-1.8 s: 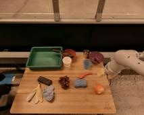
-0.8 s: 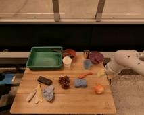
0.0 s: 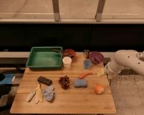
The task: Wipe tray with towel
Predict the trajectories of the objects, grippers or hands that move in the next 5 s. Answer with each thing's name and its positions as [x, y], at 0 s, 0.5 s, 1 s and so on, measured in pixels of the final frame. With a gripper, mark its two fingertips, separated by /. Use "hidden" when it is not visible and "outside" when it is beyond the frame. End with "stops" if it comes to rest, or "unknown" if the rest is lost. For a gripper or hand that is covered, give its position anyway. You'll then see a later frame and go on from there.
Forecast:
robot's right gripper: [99, 76]/[111, 77] [98, 76]/[110, 77] [85, 75]/[96, 74] [67, 77]/[78, 74] [66, 77]/[77, 74] [61, 81]/[71, 77] [51, 86]/[61, 81] [47, 91]/[56, 85] [46, 92]/[55, 85] [42, 95]/[52, 88] [44, 96]/[53, 89]

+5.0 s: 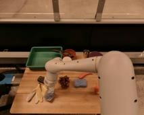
crumpled blue-grey towel: [49, 94] [49, 95] [48, 96] [49, 97] [50, 94] [51, 82] [52, 77] [52, 72] [54, 69] [51, 64] [49, 60]
robot's right gripper: [44, 96]/[53, 89] [43, 98]/[53, 91] [45, 97]/[51, 93] [47, 96]/[48, 95] [49, 91]/[50, 91] [53, 80]/[53, 80] [54, 71]/[54, 70] [54, 71]/[54, 70] [54, 68]/[55, 68] [52, 63]/[52, 62] [49, 59]/[50, 59]

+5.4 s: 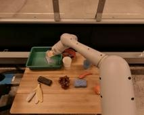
crumpled blue-grey towel: [50, 57] [50, 56] [50, 57] [52, 58] [52, 59] [51, 59] [50, 60] [55, 59] [52, 58] [47, 58] [46, 60]
robot's right gripper: [50, 56]/[51, 55] [51, 55]/[52, 54] [51, 56]/[52, 55] [53, 57]/[54, 56] [53, 57]/[53, 57] [51, 58]/[52, 58] [50, 60]/[50, 60] [56, 58]/[57, 58] [54, 55]/[54, 55] [45, 56]/[46, 55] [46, 61]/[46, 60]

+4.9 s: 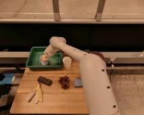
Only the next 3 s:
crumpled blue-grey towel: [44, 60] [52, 61] [49, 60] [46, 60] [46, 60] [51, 60] [56, 58]
robot's right gripper: [45, 60]/[45, 59] [53, 61]/[54, 61] [54, 56]/[54, 56] [48, 55]/[48, 55] [45, 60]/[46, 60] [52, 59]/[53, 59] [56, 55]/[56, 55]

